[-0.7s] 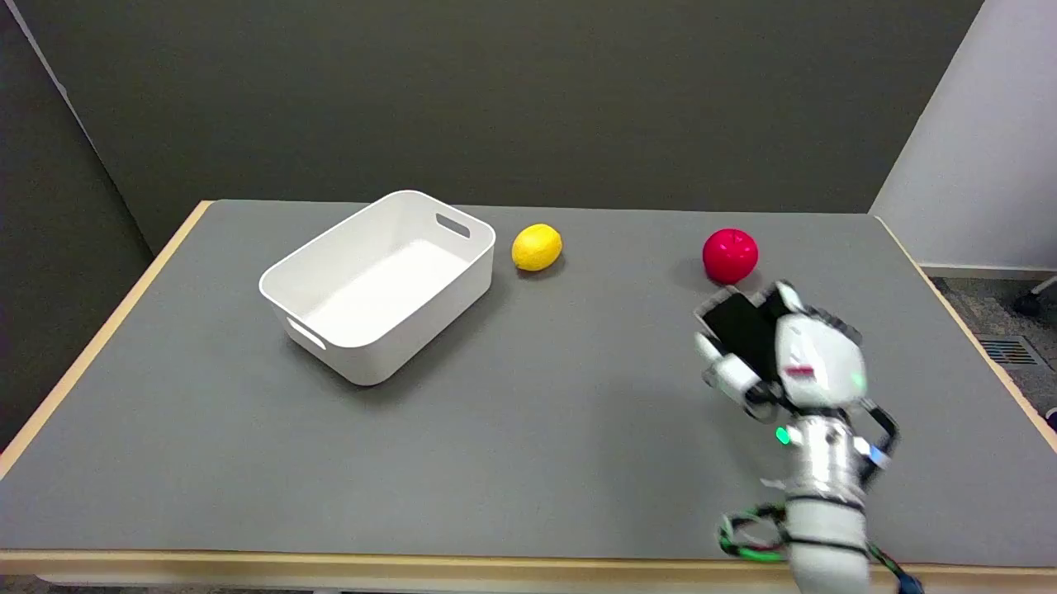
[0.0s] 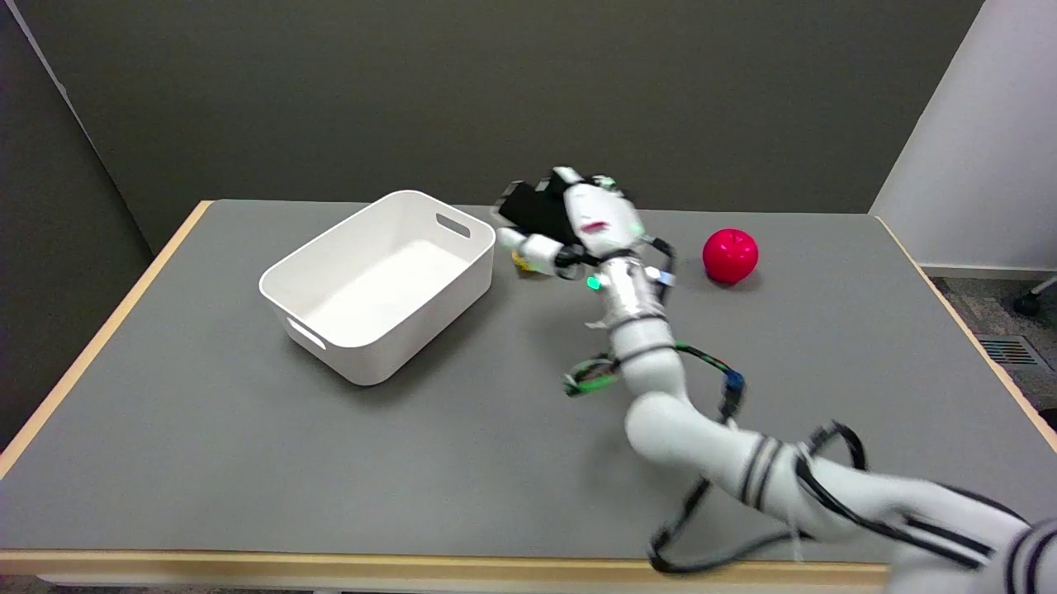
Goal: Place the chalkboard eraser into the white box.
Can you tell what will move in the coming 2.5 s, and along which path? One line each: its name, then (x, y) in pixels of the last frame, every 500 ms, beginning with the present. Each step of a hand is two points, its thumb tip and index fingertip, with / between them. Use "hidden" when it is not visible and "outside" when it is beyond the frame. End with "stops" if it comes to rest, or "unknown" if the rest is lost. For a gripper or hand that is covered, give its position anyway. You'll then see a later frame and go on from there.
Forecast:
black and white chalkboard eraser: (533, 211) (426, 205) (398, 246) (391, 282) stops
white robot hand: (502, 234)/(550, 177) (397, 222)/(442, 185) (356, 224)/(401, 197) (347, 227)/(392, 199) (434, 195)/(482, 150) (548, 148)/(601, 87)

